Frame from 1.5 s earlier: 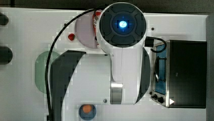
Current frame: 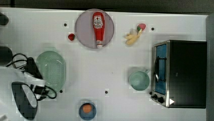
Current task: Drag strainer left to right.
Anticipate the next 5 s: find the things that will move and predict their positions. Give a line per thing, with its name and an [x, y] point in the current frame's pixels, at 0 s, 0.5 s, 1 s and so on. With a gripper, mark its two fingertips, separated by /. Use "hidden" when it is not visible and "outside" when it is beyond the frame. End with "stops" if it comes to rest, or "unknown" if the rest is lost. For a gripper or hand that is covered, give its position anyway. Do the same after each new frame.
green oval strainer: [51, 72] [51, 72] [51, 72] [51, 72] [51, 72] [53, 72] [63, 73] [72, 71] [84, 70] [95, 70] [101, 71]
gripper: [44, 91]/[36, 74] [36, 86]/[32, 70] [48, 80]/[47, 66] [60, 79]/[60, 65] [59, 77]/[59, 63] [64, 78]/[64, 65] [74, 78]/[74, 65] [83, 74]/[84, 61] [95, 74]/[95, 60] [104, 75]/[103, 61] [115, 76]/[115, 62]

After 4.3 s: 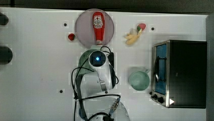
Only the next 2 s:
green oval strainer: [93, 70] [99, 71] [105, 71] [111, 72] [114, 72]
gripper: [102, 75]/[102, 62] [110, 75]/[110, 61] [121, 77]/[121, 63] [123, 78]/[123, 64] [123, 76]/[118, 62]

